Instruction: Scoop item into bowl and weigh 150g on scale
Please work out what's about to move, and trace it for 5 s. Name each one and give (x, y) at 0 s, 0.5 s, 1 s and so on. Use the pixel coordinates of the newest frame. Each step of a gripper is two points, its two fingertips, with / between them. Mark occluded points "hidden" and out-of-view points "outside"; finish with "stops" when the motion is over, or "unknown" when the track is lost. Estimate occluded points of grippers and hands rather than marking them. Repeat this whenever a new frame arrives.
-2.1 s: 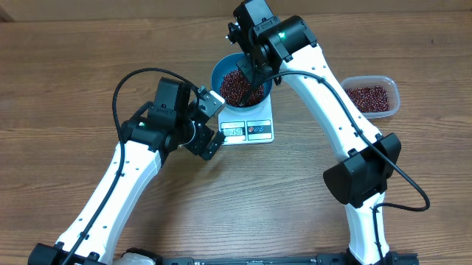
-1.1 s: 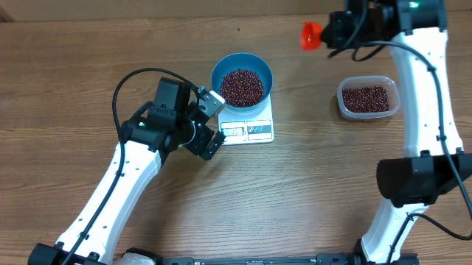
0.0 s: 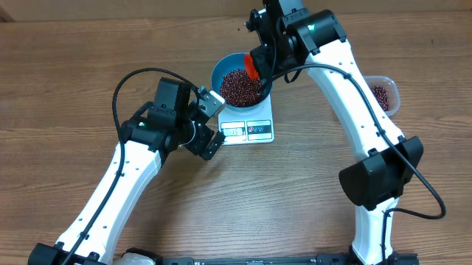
red scoop with blue handle tip: (257, 64) (259, 67) (257, 70) stops

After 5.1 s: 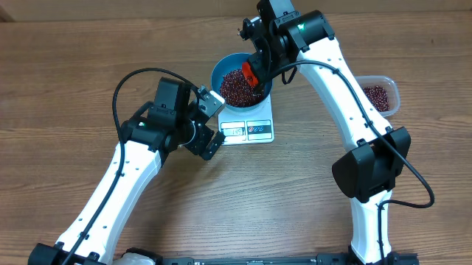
red scoop with blue handle tip: (255, 71) (255, 71) (255, 70) (255, 69) (253, 67) (251, 71) (255, 64) (289, 49) (358, 58) (389, 76) (393, 79)
robot's right gripper: (259, 70)/(259, 70) (259, 71)/(259, 71) (259, 69)/(259, 69) (259, 69)/(259, 69) (258, 67)/(258, 67) (258, 69)/(258, 69) (269, 59)/(269, 59) (288, 49)/(288, 49) (383, 56)/(383, 56) (398, 80)/(398, 80) (388, 75)/(388, 75)

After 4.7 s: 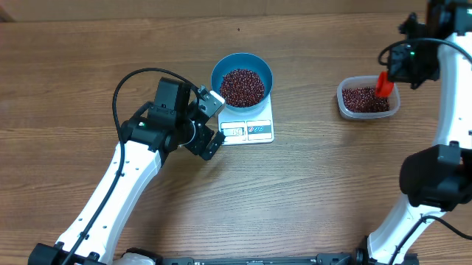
red scoop with blue handle tip: (388, 79) (396, 78) (378, 77) (365, 67) (402, 54) (422, 61) (419, 67) (420, 66) stops
robot's right gripper: (391, 78)/(391, 78) (392, 75)/(392, 75) (377, 73)/(377, 73) (361, 68)/(362, 68) (424, 48)/(424, 48) (437, 67)/(437, 68) (434, 70)/(434, 70) (433, 71)/(433, 71) (436, 68)/(436, 68) stops

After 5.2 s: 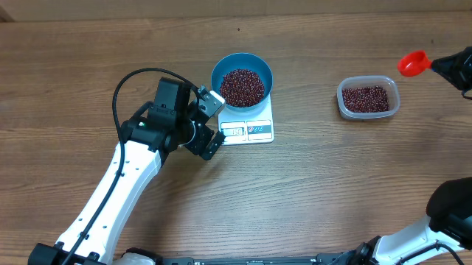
red scoop with blue handle tip: (421, 64) (398, 74) (384, 81) (375, 89) (371, 100) (369, 107) stops
robot's right gripper: (436, 67)/(436, 67) (405, 71)/(405, 71) (386, 85)/(386, 85) (382, 82)/(383, 82) (374, 82)/(378, 89) (364, 100)/(378, 121) (362, 103)/(383, 133) (396, 60)/(419, 94) (421, 75)/(447, 111) (444, 111)/outside (390, 111)/(439, 120)

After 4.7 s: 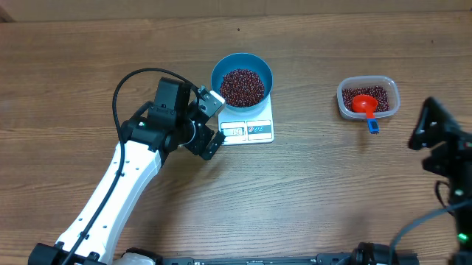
robot's left gripper: (193, 117)/(221, 140) (193, 117)/(221, 140) (193, 117)/(221, 140) (193, 117)/(221, 140) (193, 117)/(221, 140) (193, 117)/(221, 140) (193, 117)/(221, 140) (193, 117)/(221, 140) (182, 105)/(215, 131) (108, 121)/(157, 127) (107, 147)/(152, 146)
robot's right gripper: (426, 102)/outside (378, 124)/(424, 132) (355, 142)/(401, 142) (348, 147)/(390, 146) stops

